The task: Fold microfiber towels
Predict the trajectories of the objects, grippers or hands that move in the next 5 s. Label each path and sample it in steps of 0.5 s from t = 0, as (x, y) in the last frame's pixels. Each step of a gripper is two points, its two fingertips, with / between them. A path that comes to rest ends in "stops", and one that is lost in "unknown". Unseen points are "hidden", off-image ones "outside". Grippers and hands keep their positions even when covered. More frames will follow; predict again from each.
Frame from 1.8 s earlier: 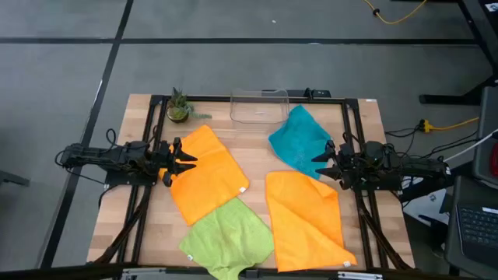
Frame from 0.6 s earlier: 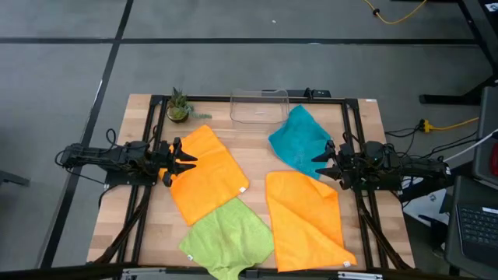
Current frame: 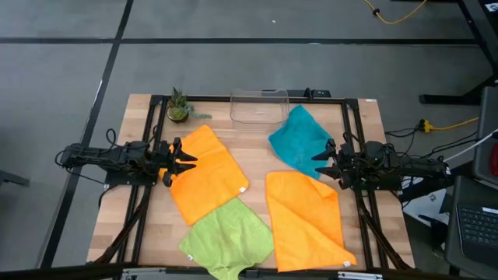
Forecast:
robot's left gripper: (198, 161)/(197, 166) (198, 161)/(197, 166) (198, 160)/(197, 166) (198, 153)/(197, 158) (197, 150)/(197, 156) (197, 150)/(197, 156) (197, 151)/(197, 156) (196, 162)/(194, 166) (201, 188)/(199, 193) (196, 212)/(195, 217) (185, 218)/(185, 227)
robot's right gripper: (315, 170)/(312, 159) (318, 168)/(314, 157) (317, 167)/(313, 156) (312, 155)/(311, 147) (287, 158)/(288, 148) (258, 186)/(254, 175) (246, 196)/(242, 186) (247, 193)/(243, 184) stops

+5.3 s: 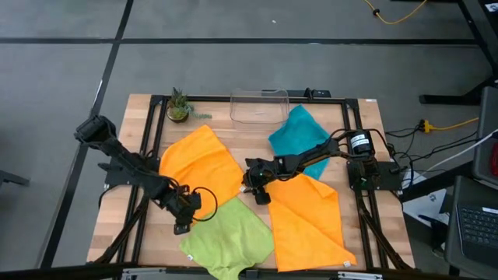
orange microfiber towel: (202, 174) (202, 174) (202, 174) (202, 174) (202, 173) (203, 172) (205, 171) (209, 172) (214, 175) (218, 178) (220, 178)
robot's left gripper: (192, 213)/(192, 224) (191, 215)/(190, 226) (183, 216)/(181, 227) (184, 213)/(181, 224) (186, 208)/(184, 219) (188, 213)/(187, 214) (202, 209)/(202, 209) (219, 215)/(219, 215) (231, 227)/(231, 227) (215, 211)/(215, 211) (201, 198)/(201, 198)
robot's right gripper: (245, 191)/(243, 183) (245, 191)/(242, 182) (245, 191)/(242, 182) (245, 191)/(242, 182) (245, 191)/(242, 182) (243, 186)/(243, 184) (246, 179)/(246, 179) (266, 183)/(266, 183) (274, 191)/(274, 190) (257, 172)/(257, 172) (240, 155)/(240, 155)

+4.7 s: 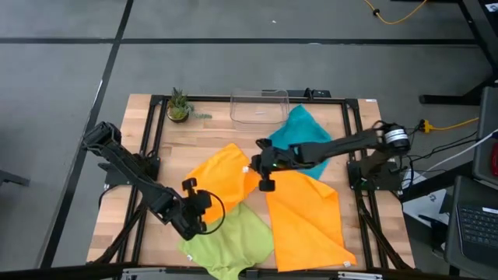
orange microfiber towel: (220, 179) (219, 177) (219, 176) (219, 176) (219, 176) (219, 175) (219, 174) (219, 173) (219, 173) (214, 173) (210, 170)
robot's left gripper: (210, 204)/(210, 204) (198, 195)/(198, 195) (195, 191)/(196, 192) (190, 185)/(194, 190) (200, 197)/(203, 202) (193, 182)/(195, 186) (182, 181)/(185, 184) (200, 191)/(203, 195) stops
robot's right gripper: (249, 166)/(249, 166) (237, 149)/(237, 149) (236, 146)/(237, 144) (236, 150)/(238, 142) (244, 162)/(244, 154) (248, 171)/(247, 163) (248, 173)/(247, 165) (241, 170)/(241, 162) (239, 172)/(242, 164) (235, 161)/(237, 153) (213, 146)/(214, 139)

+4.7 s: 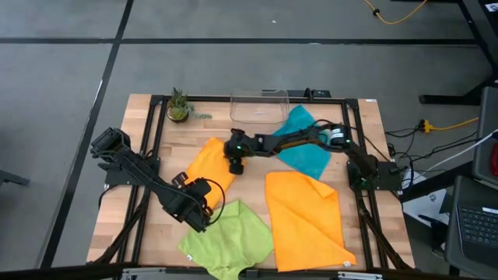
orange microfiber towel: (212, 172) (209, 168) (207, 164) (207, 161) (208, 158) (215, 160) (226, 165) (230, 167) stops
robot's left gripper: (200, 190)/(203, 195) (199, 191)/(202, 195) (196, 196)/(199, 200) (197, 195)/(200, 200) (200, 193)/(203, 197) (200, 193)/(203, 197) (213, 193)/(215, 197) (219, 177)/(222, 181) (214, 194)/(217, 199) stops
robot's right gripper: (224, 156)/(225, 148) (217, 152)/(218, 144) (222, 170)/(223, 162) (221, 152)/(222, 145) (212, 181)/(213, 173) (236, 192)/(235, 184) (261, 191)/(259, 182) (278, 196)/(276, 187) (291, 192)/(288, 183) (286, 187)/(284, 177) (265, 196)/(263, 187)

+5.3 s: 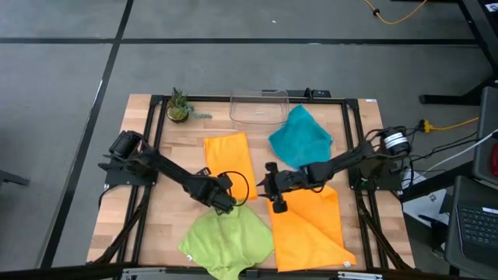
robot's left gripper: (218, 187)/(221, 191) (221, 181)/(224, 185) (223, 180)/(225, 184) (223, 180)/(225, 184) (225, 181)/(228, 185) (227, 194)/(229, 199) (220, 206)/(222, 212) (220, 197)/(224, 207) (222, 196)/(226, 206) (219, 191)/(222, 200) (214, 188)/(217, 196)
robot's right gripper: (258, 195)/(256, 187) (256, 199)/(254, 190) (256, 201)/(254, 193) stops

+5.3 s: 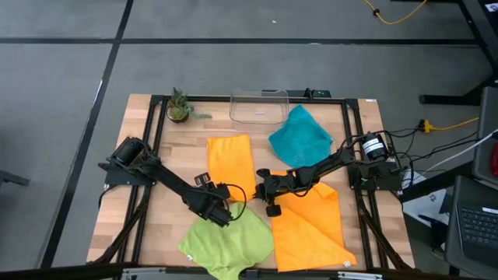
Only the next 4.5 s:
orange microfiber towel: (231, 169) (230, 169) (228, 169) (227, 169) (225, 166) (223, 162) stops
robot's left gripper: (214, 190)/(217, 197) (215, 197)/(215, 197) (215, 196)/(215, 196) (212, 189)/(212, 189) (203, 172)/(203, 172) (205, 159)/(205, 159) (200, 151)/(203, 156) (193, 153)/(196, 159) (209, 169)/(213, 175) (207, 167)/(210, 172)
robot's right gripper: (255, 197)/(255, 197) (255, 198)/(255, 197) (258, 197)/(258, 197) (249, 185)/(249, 185) (243, 163)/(243, 162) (240, 150)/(240, 150) (240, 149)/(241, 142) (247, 159)/(247, 151) (248, 172)/(248, 164) (239, 176)/(239, 168)

